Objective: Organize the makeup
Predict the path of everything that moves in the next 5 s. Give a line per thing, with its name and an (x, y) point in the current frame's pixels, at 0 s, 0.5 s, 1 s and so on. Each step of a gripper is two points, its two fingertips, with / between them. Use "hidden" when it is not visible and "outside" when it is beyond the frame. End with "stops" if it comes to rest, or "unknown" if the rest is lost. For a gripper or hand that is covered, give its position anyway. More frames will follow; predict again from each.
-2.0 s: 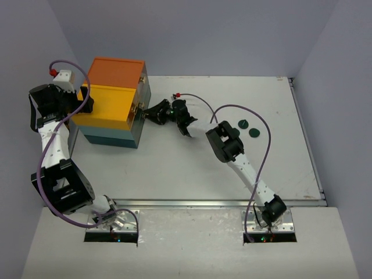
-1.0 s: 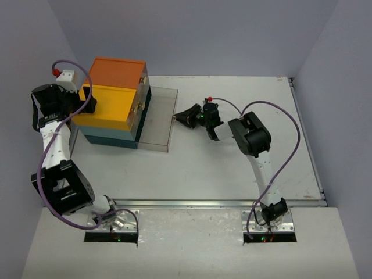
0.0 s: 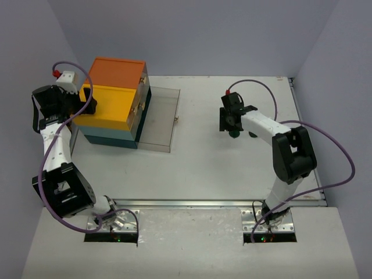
dark green makeup puff: (234, 133) (234, 133) (222, 128) (166, 114) (157, 137) stops
dark green makeup puff: (254, 133) (254, 133) (254, 133) hidden (254, 133) (254, 133) (254, 133) (254, 133) (252, 134) (237, 113) (163, 108)
robot's right gripper: (224, 129)/(234, 129) (235, 131)/(240, 131) (235, 131)/(235, 131) (159, 108)/(159, 108) (150, 129)/(157, 122) (219, 100)/(233, 99) (253, 123)/(266, 129) (251, 130)/(261, 137) (256, 134)/(256, 134) (250, 116)/(250, 116) (164, 106)/(164, 106)

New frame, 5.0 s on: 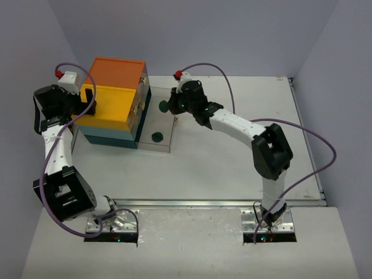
clear drawer with gold knob: (159, 119) (159, 119) (159, 119) (159, 119) (159, 119) (159, 119) (159, 119) (159, 119) (159, 119) (160, 120) (148, 118)
dark green makeup puff: (157, 137) (157, 137) (157, 137) (157, 137) (157, 137) (157, 137) (157, 137) (157, 137) (157, 137) (158, 137) (146, 136)
dark green makeup puff: (164, 106) (158, 124) (166, 123) (166, 123) (166, 123) (166, 123) (166, 123) (166, 123) (166, 123) (167, 123) (156, 122)
dark green makeup puff: hidden hidden (243, 124) (243, 124) (237, 123) (208, 116) (158, 103) (151, 127) (151, 130) (151, 130) (141, 128)
robot's right gripper: (168, 104)/(168, 104) (148, 120)/(157, 118) (203, 98)/(217, 98) (240, 119)/(252, 122) (239, 120)/(246, 122) (237, 124)/(237, 124) (157, 96)/(157, 96) (150, 116)/(160, 112) (164, 125)/(173, 124) (175, 138)/(176, 139) (162, 132)/(162, 132)

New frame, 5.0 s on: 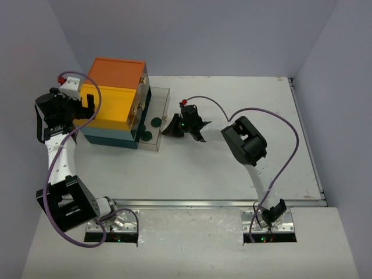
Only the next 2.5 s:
clear drawer with gold knob: (148, 118) (128, 116) stops
robot's left gripper: (73, 101)/(95, 106) (77, 101)/(98, 106) (86, 106)/(105, 112) (84, 110)/(105, 115) (77, 139)/(102, 143) (78, 159)/(102, 162)
robot's right gripper: (162, 132)/(162, 132) (143, 123)/(143, 123) (150, 124)/(150, 124) (205, 117)/(223, 119) (239, 156)/(259, 159) (240, 161)/(259, 165)

